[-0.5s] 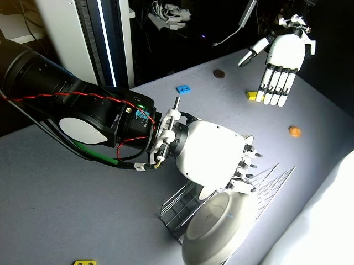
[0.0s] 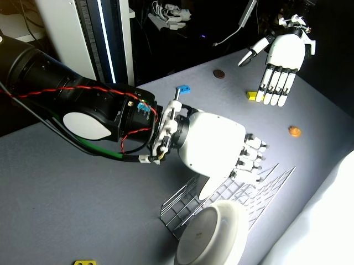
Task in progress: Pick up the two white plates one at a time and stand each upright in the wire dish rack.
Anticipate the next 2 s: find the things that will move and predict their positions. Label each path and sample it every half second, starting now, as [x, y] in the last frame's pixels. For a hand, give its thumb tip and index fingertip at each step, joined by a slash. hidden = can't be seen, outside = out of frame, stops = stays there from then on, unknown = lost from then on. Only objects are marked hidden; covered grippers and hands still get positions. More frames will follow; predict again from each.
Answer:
left robot hand: [226, 161]/[259, 156] [228, 145]/[267, 141] [217, 102]/[270, 90] [203, 93]/[258, 77] [191, 93]/[244, 75]
right robot hand: [239, 66]/[258, 100] [238, 65]/[257, 100] [232, 59]/[248, 97] [221, 51]/[230, 88] [211, 44]/[214, 81]

